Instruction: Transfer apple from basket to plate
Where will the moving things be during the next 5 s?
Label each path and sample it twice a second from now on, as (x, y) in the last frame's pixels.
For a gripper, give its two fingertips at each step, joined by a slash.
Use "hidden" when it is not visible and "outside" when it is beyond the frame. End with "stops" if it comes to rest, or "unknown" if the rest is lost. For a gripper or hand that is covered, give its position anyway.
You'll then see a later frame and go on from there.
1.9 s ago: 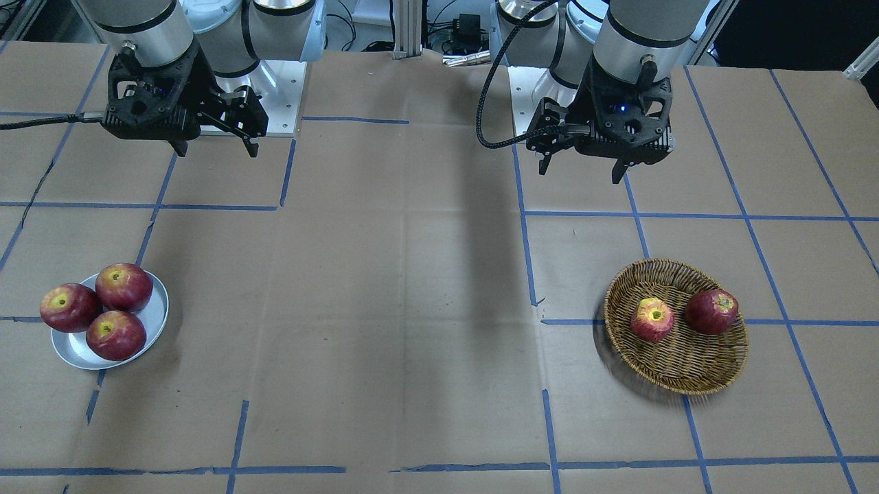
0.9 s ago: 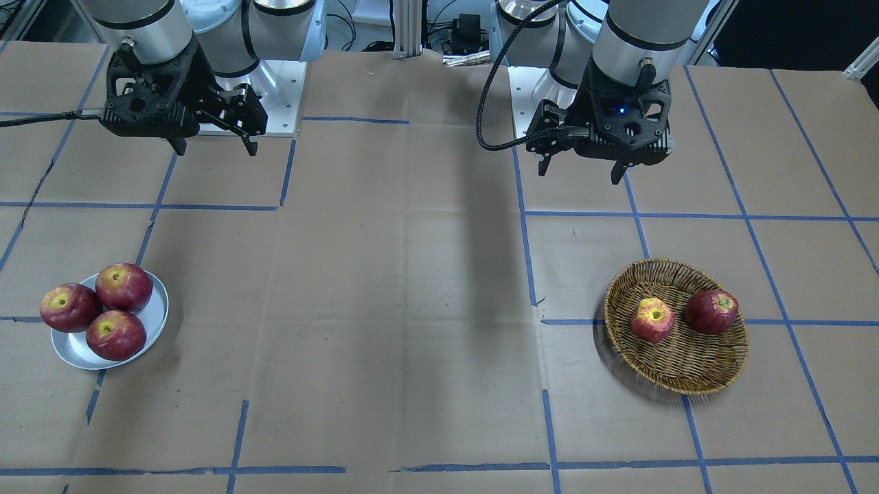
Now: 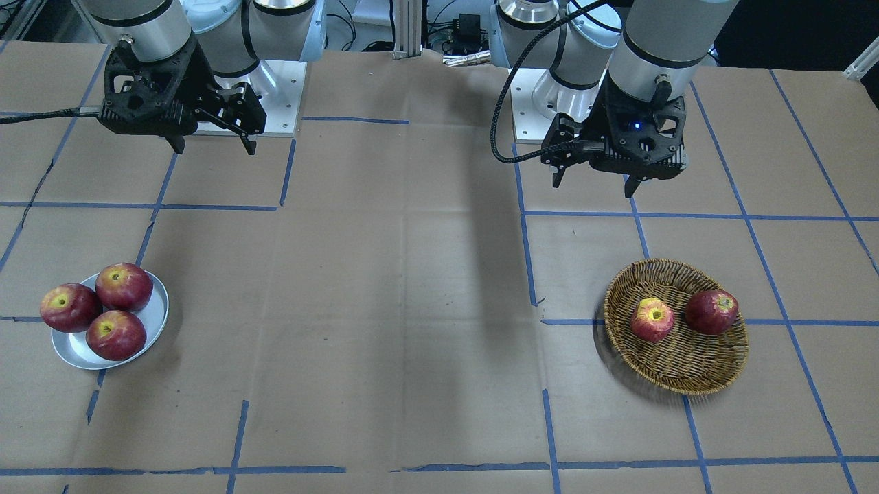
small red-yellow apple: (652, 320) (652, 320) (652, 320) (652, 320) (652, 320) (652, 321) (652, 323) (650, 324) (640, 326) (625, 323) (565, 310)
robot's left gripper: (623, 191)/(558, 181) (657, 214)/(594, 203) (708, 265)/(649, 251) (704, 308)/(651, 294) (683, 315)/(635, 302) (675, 320)/(628, 309) (670, 322)/(624, 310) (664, 324)/(629, 315) (662, 328)/(633, 320) (622, 319)/(591, 313) (555, 301)/(526, 298)
robot's right gripper: (250, 150)/(185, 149) (252, 147)/(187, 146) (260, 143)/(196, 143) (260, 143)/(196, 143) (262, 144)/(198, 144) (267, 144)/(204, 145) (267, 145)/(204, 146) stops

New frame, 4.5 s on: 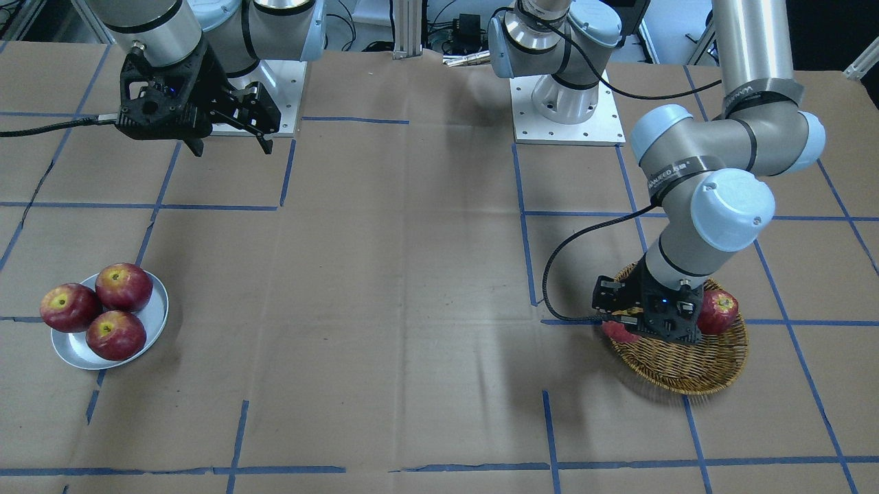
small red-yellow apple: (624, 322) (562, 310) (501, 297) (454, 297) (413, 304) (408, 308) (406, 311) stops
robot's left gripper: (619, 318)/(588, 312) (553, 300)/(523, 297) (507, 291)/(478, 290) (464, 295)/(436, 294) (428, 303)/(400, 301) (421, 311)/(391, 309) (422, 313)/(386, 310) (428, 309)/(379, 305) (442, 294)/(390, 289) (519, 251)/(461, 244) (590, 172)/(528, 165)
robot's right gripper: (267, 148)/(204, 150) (263, 149)/(199, 150) (255, 149)/(190, 147) (246, 156)/(181, 150) stops

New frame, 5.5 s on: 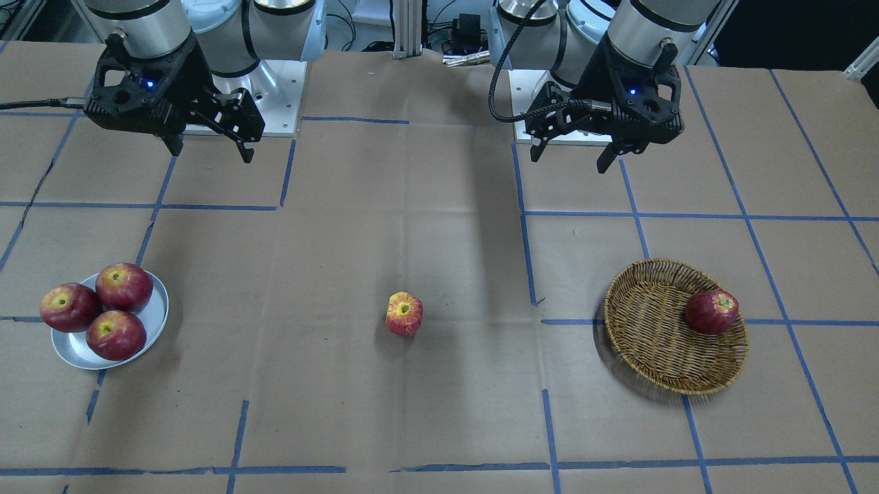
small red-yellow apple: (404, 314) (404, 314) (404, 314) hidden hidden hidden hidden (352, 305) (227, 293) (87, 281) (62, 279)
robot's right gripper: (248, 160)/(182, 153) (297, 200)/(232, 195) (397, 260)/(336, 253) (424, 297)/(369, 289) (421, 318)/(371, 311) (423, 316)/(376, 311) (415, 318)/(387, 315) (383, 306)/(351, 303) (238, 284)/(200, 286) (98, 278)/(58, 284) (78, 273)/(44, 281)

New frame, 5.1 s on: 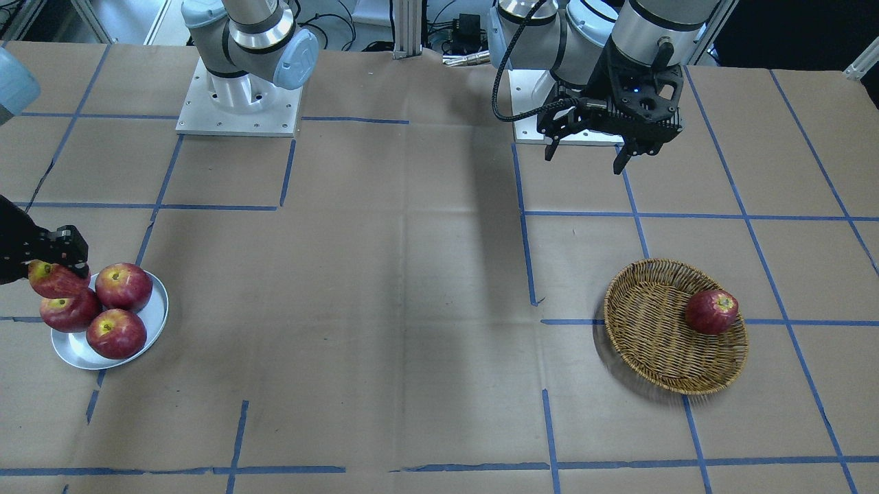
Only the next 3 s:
small red-yellow apple: (56, 279) (65, 286) (74, 294) (80, 299) stops
robot's right gripper: (83, 274)/(49, 282) (89, 280)/(55, 287) (98, 292)/(65, 299) (96, 292)/(39, 304) (87, 262)/(17, 275) (166, 194)/(92, 197) (237, 168)/(167, 165)

